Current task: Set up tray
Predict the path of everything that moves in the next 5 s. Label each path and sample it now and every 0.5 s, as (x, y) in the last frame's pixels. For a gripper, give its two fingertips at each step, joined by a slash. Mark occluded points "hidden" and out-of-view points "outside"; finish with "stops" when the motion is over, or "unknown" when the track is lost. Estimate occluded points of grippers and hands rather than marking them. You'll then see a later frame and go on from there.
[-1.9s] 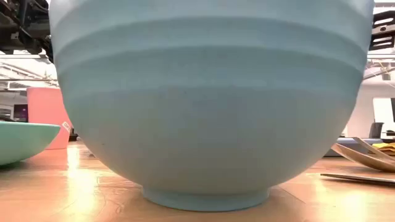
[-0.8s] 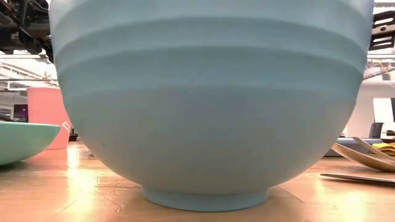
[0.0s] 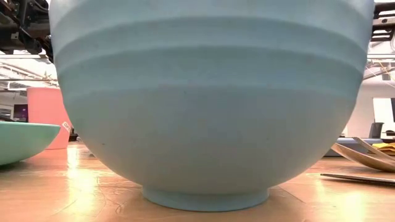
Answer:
pink cup: (52, 118) (52, 118) (52, 118) (52, 118) (52, 118) (52, 118) (52, 118) (52, 118) (45, 117) stops
left gripper: (102, 52)/(99, 59) (102, 52)/(99, 59) (102, 52)/(99, 59) (102, 52)/(99, 59) (103, 52)/(100, 59) (108, 55)/(102, 62) (105, 68)/(99, 74) (86, 73)/(80, 77) (61, 80)/(67, 84) (43, 90)/(52, 91) (35, 96)/(42, 96)
right gripper: (253, 40)/(253, 46) (272, 37)/(272, 43) (278, 37)/(278, 43) (278, 34)/(278, 40) (265, 15)/(265, 25) (259, 9)/(256, 22) stops

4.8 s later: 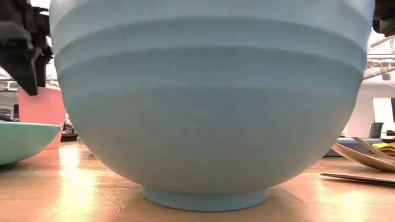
left gripper: (33, 96)/(42, 96) (38, 96)/(43, 96) (50, 94)/(52, 93) (93, 82)/(96, 82) (123, 86)/(126, 86) (147, 94)/(149, 94) (154, 102)/(157, 102) (157, 106)/(160, 106) (156, 106)/(161, 106) (151, 96)/(159, 96) (143, 81)/(153, 81)
right gripper: (259, 9)/(256, 22) (259, 9)/(256, 22) (259, 9)/(256, 22) (259, 9)/(256, 22) (259, 9)/(256, 22) (260, 8)/(257, 21) (263, 3)/(258, 16) stops

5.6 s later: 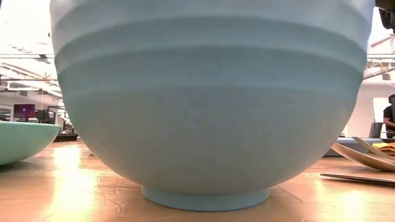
green plate: (15, 142) (15, 142) (15, 142) (15, 142) (15, 142) (15, 142) (15, 142) (16, 141) (19, 141) (30, 128) (33, 125)
left gripper: (133, 68)/(142, 68) (133, 65)/(142, 65) (129, 59)/(138, 59) (120, 49)/(130, 49) (95, 35)/(106, 35) (71, 28)/(83, 28) outside outside outside outside outside

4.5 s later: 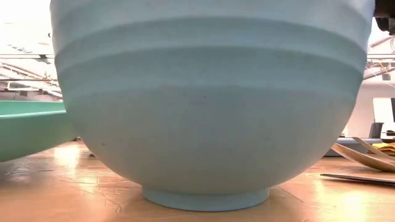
green plate: (30, 128) (33, 125) (36, 122) (29, 133) (23, 141) (24, 142) hidden hidden hidden hidden hidden
blue-grey tray: (238, 147) (238, 147) (238, 147) (238, 147) (238, 147) (238, 147) (240, 146) (245, 146) (250, 145) stops
left gripper: outside outside outside outside outside outside outside outside (105, 102)/(111, 96) (136, 117)/(143, 110) (161, 131)/(167, 125)

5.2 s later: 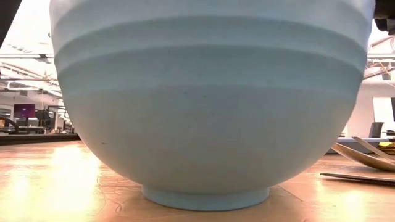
light blue ribbed bowl: (210, 93) (210, 93) (210, 93) (210, 93) (210, 93) (210, 93) (210, 86) (217, 89) (183, 79) (193, 42) (202, 82)
left gripper: (164, 134)/(169, 128) (163, 134)/(170, 126) (162, 133)/(171, 124) (153, 117)/(164, 107) (130, 77)/(145, 71) (93, 49)/(117, 43) (62, 76)/(117, 55) (54, 65)/(115, 45) (93, 65)/(114, 54) (167, 29)/(172, 24) (196, 72)/(199, 68)

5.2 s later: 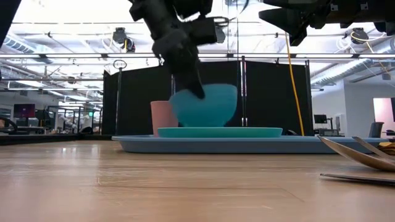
light blue ribbed bowl: (204, 107) (209, 110) (213, 113) (216, 117) stops
left gripper: (202, 98)/(206, 94) (207, 103)/(210, 99) (209, 105)/(213, 102) (209, 104)/(213, 100) (200, 85)/(203, 81) (181, 51)/(184, 47) outside outside outside outside outside
right gripper: (264, 1)/(259, 14) (263, 3)/(258, 17) (262, 4)/(258, 19) (262, 5)/(257, 20) (262, 8)/(258, 22) (268, 18)/(265, 29) (289, 41)/(289, 45) (315, 67)/(317, 68) outside outside outside

